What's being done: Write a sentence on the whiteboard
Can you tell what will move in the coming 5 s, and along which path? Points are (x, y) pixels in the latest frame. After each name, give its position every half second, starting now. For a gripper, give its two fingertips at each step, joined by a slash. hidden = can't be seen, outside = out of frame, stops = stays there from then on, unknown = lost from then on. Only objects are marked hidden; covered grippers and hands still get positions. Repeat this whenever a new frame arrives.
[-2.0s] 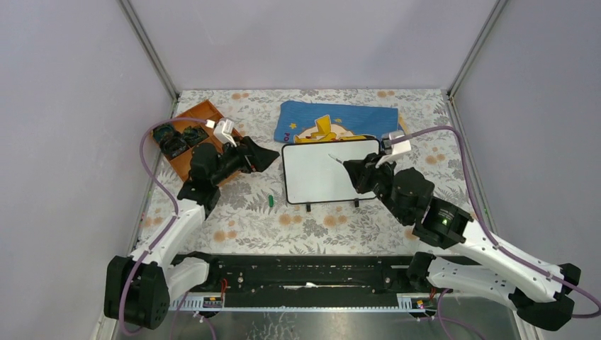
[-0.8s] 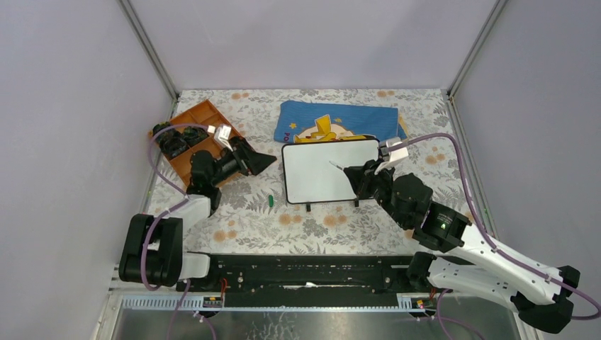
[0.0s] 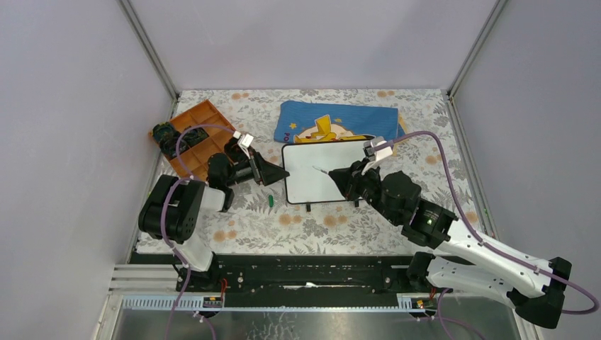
marker pen: (329, 174) (319, 175) (317, 175) (316, 175) (316, 180) (310, 177) (308, 173) stops
robot's right gripper: (331, 171)/(333, 170) (322, 173)/(324, 172) (319, 173)/(321, 172) (319, 173)/(321, 172) (315, 179)/(317, 178) (310, 173)/(312, 172) (304, 170)/(306, 169) (303, 166)/(306, 166) stops

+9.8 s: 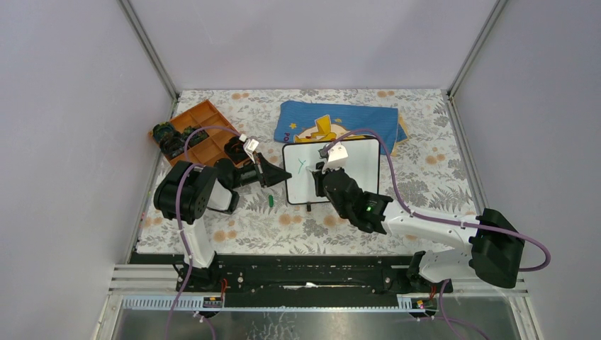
marker pen: (315, 174) (316, 176) (318, 174) (318, 173) (319, 170) (320, 168) (321, 168) (322, 167) (323, 171) (327, 175) (329, 173)
robot's right gripper: (315, 171)/(317, 171) (318, 173)/(320, 172) (320, 171)/(322, 170) (320, 170)/(322, 169) (316, 171)/(318, 170) (321, 166)/(323, 166) (323, 165)/(325, 165) (323, 165)/(326, 165) (325, 170)/(327, 169) (329, 173)/(331, 172) (331, 172)/(333, 171)

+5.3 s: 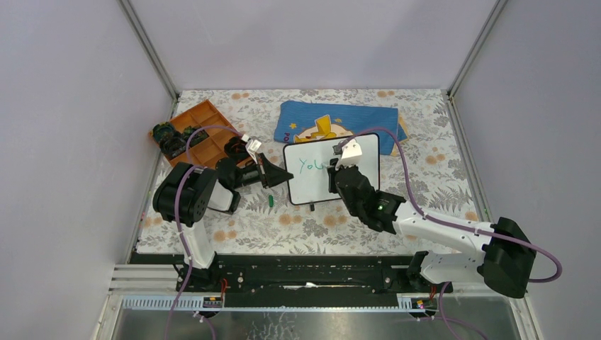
marker pen: (329, 170) (328, 166) (338, 164) (345, 168) (345, 164) (343, 163) (339, 163) (340, 169) (344, 172) (349, 170) (348, 168)
robot's right gripper: (330, 168)/(333, 167) (330, 164)/(332, 163) (339, 162)/(342, 161) (346, 166)/(348, 165) (346, 162)/(348, 161) (344, 160)/(347, 159) (341, 160)/(343, 160) (339, 167)/(341, 166) (346, 170)/(348, 169) (351, 168)/(353, 168) (349, 166)/(352, 165)

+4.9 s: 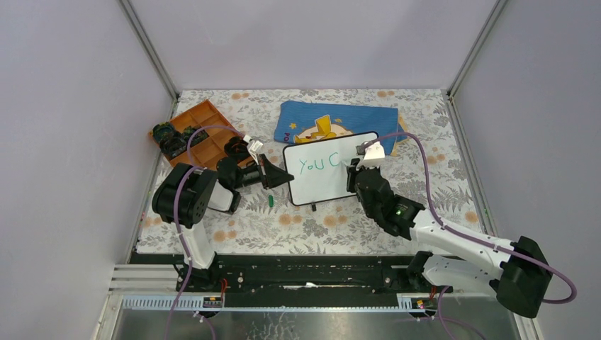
marker pen: (348, 168) (346, 167) (346, 169) (346, 170) (346, 167) (346, 164) (347, 168) (353, 164) (358, 158) stops
robot's right gripper: (350, 166)/(352, 166) (347, 165)/(349, 165) (344, 167)/(347, 167) (347, 168)/(349, 168) (347, 164)/(350, 164) (347, 163)/(350, 163) (349, 167)/(352, 167) (354, 162)/(357, 162) (359, 157)/(361, 157) (367, 153)/(368, 153) (364, 158)/(366, 158)

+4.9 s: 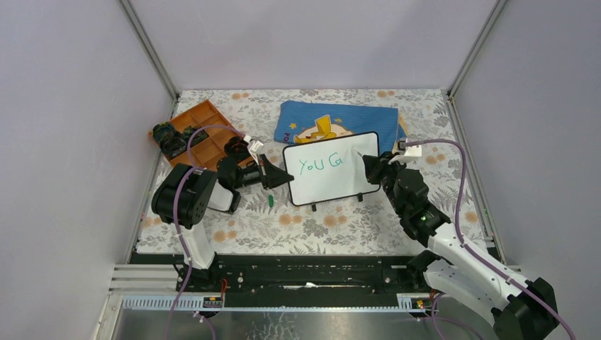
marker pen: (364, 158) (357, 164) (354, 163) stops
robot's right gripper: (366, 156)/(368, 156) (358, 162)/(360, 162) (355, 161)/(358, 161) (354, 162)/(356, 162) (352, 165)/(354, 165) (354, 167)/(356, 167) (353, 166)/(355, 166) (353, 162)/(355, 162) (353, 162)/(355, 162) (354, 162)/(356, 162) (355, 166)/(357, 166)

